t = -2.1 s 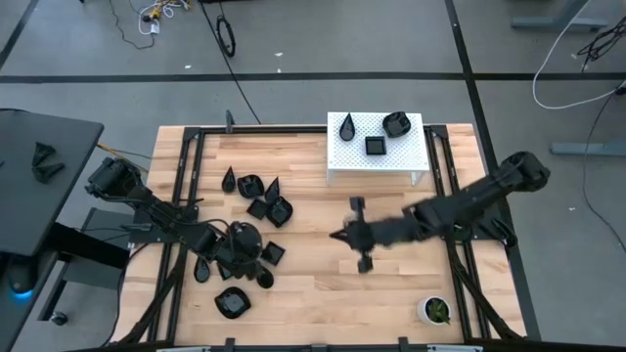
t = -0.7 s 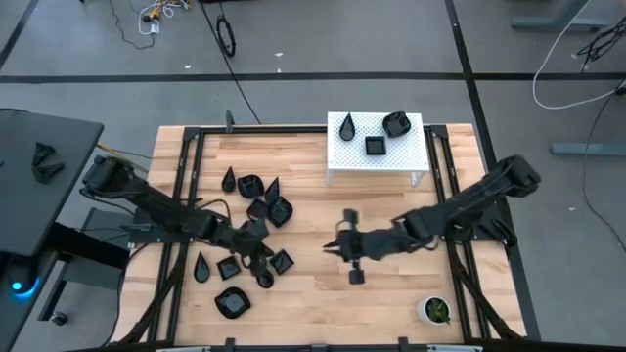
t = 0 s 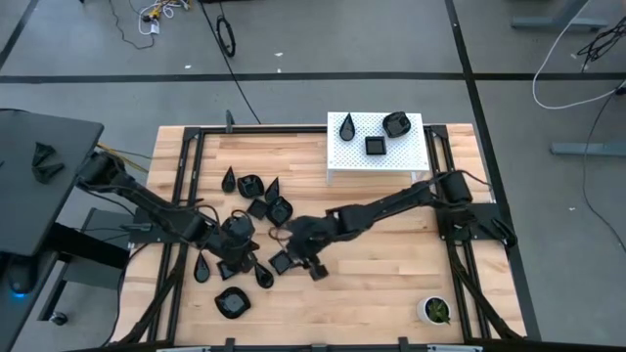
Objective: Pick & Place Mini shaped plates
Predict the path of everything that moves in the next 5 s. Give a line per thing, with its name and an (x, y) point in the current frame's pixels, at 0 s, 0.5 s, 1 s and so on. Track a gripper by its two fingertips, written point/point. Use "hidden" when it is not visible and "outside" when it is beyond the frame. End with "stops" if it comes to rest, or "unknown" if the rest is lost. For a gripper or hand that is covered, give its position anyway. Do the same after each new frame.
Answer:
black square mini plate: (282, 262) (281, 262) (281, 262) (280, 263) (279, 262) (308, 224) (347, 173) (368, 141) (372, 141) (376, 143) (375, 146)
robot's left gripper: (259, 248)/(259, 248) (259, 249)/(259, 250) (261, 257)/(261, 257) (268, 269)/(268, 269) (268, 273)/(268, 274) (269, 269)/(269, 270) (272, 261)/(272, 262) stops
robot's right gripper: (291, 269)/(286, 258) (288, 257)/(290, 247) (285, 262)/(289, 253) (286, 266)/(289, 258) (285, 261)/(286, 261) (304, 238)/(304, 238) (359, 167)/(359, 167) (380, 142)/(380, 142) (383, 142)/(383, 142) (387, 144)/(387, 144) (385, 144)/(388, 143)

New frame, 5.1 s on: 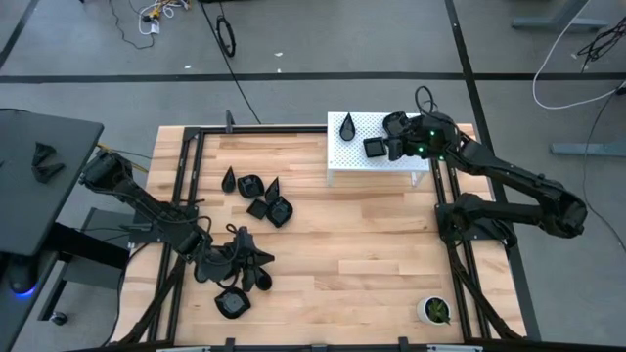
robot's left gripper: (274, 259)/(274, 259) (275, 257)/(275, 258) (275, 257)/(275, 257) (275, 257)/(275, 257) (275, 257)/(275, 257) (275, 257)/(275, 257) (272, 270)/(272, 270) (245, 281)/(246, 282) (248, 270)/(254, 275) (257, 269)/(259, 271) (263, 264)/(264, 264)
robot's right gripper: (382, 140)/(387, 138) (382, 148)/(386, 146) (389, 151)/(390, 151) (385, 151)/(385, 151) (384, 152)/(384, 152) (370, 166)/(370, 166) (342, 242)/(342, 242) (339, 249)/(339, 248) stops

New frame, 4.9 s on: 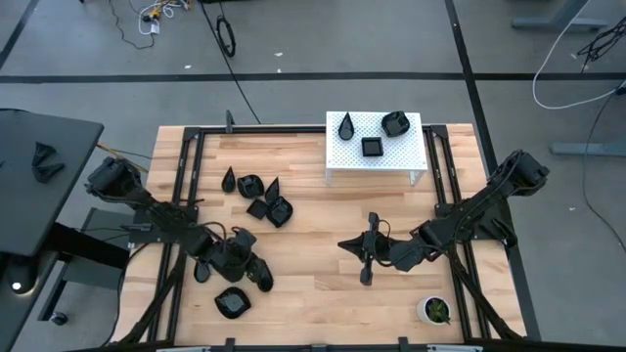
black teardrop mini plate: (264, 279) (266, 282) (266, 282) (274, 275) (299, 245) (323, 203) (333, 171) (342, 138) (345, 127) stops
robot's left gripper: (264, 263)/(264, 263) (259, 272)/(261, 275) (260, 273)/(264, 277) (268, 271)/(268, 272) (300, 232)/(300, 232) (333, 165)/(333, 165) (349, 120)/(350, 120) (344, 114)/(344, 114) (344, 117)/(345, 117) (344, 118)/(347, 120) (355, 133)/(356, 133)
robot's right gripper: (338, 245)/(338, 244) (338, 245)/(338, 244) (338, 245)/(338, 244) (338, 245)/(338, 244) (347, 247)/(347, 246) (355, 247)/(355, 247) (356, 250)/(356, 249) stops

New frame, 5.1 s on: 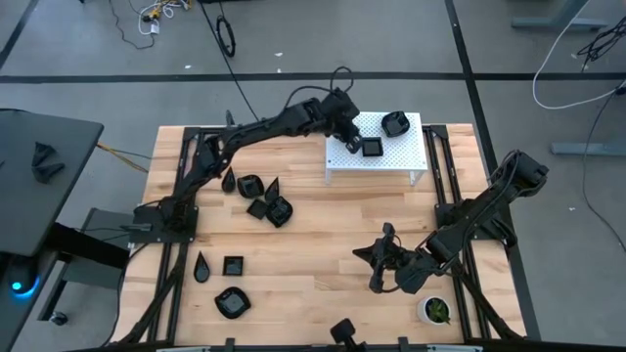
robot's left gripper: (357, 131)/(357, 132) (354, 132)/(355, 132) (327, 123)/(327, 123) (336, 128)/(336, 128) (338, 130)/(338, 130) (338, 129)/(338, 129) (340, 133)/(341, 134) (317, 138)/(317, 139) (301, 181)/(301, 181) (275, 225)/(275, 226) (261, 211)/(264, 213)
robot's right gripper: (353, 252)/(353, 252) (353, 252)/(353, 252) (353, 252)/(353, 252) (352, 253)/(353, 252) (352, 253)/(353, 252) (352, 253)/(353, 252) (352, 253)/(352, 252) (353, 252)/(353, 252) (376, 251)/(376, 251) (375, 250)/(375, 249) (350, 235)/(351, 234)

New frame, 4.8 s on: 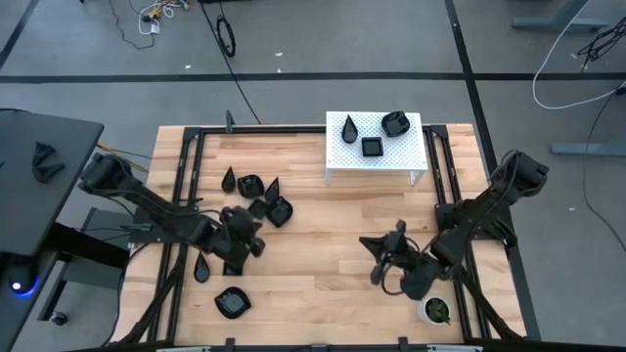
black leaf-shaped mini plate: (279, 211) (280, 212) (286, 216) (291, 224) (296, 221) (298, 220) (297, 220) (297, 223) (300, 232) (325, 208) (364, 161)
robot's left gripper: (262, 224)/(263, 225) (268, 207)/(275, 211) (276, 211)/(280, 213) (286, 212)/(286, 213) (297, 219)/(297, 219) (291, 222)/(291, 222) (280, 223)/(281, 223) stops
robot's right gripper: (359, 239)/(360, 238) (346, 235)/(346, 235) (346, 236)/(346, 235) (346, 236)/(346, 235) (343, 231)/(344, 230) (315, 232)/(320, 227) (309, 217)/(315, 211) (307, 222)/(310, 218) (306, 224)/(307, 224) (333, 207)/(333, 207) (414, 130)/(414, 130)

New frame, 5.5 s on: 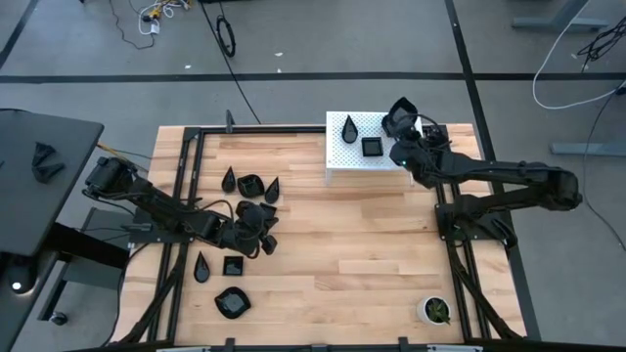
black square mini plate: (266, 212) (266, 212) (266, 212) (266, 212) (266, 212) (266, 212) (265, 213) (274, 214) (285, 217) (295, 222) (306, 227)
robot's left gripper: (278, 220)/(279, 220) (279, 219)/(279, 220) (279, 220)/(279, 220) (279, 220)/(279, 220) (279, 220)/(279, 220) (284, 241)/(284, 241) (245, 216)/(246, 216) (265, 212)/(266, 212) (273, 216)/(273, 216) (279, 216)/(279, 216) (304, 230)/(304, 230)
robot's right gripper: (408, 127)/(408, 127) (406, 129)/(406, 130) (405, 130)/(406, 131) (398, 118)/(402, 124) (377, 114)/(382, 111) (351, 198)/(352, 198) (330, 245)/(330, 245) (326, 241)/(326, 241) stops

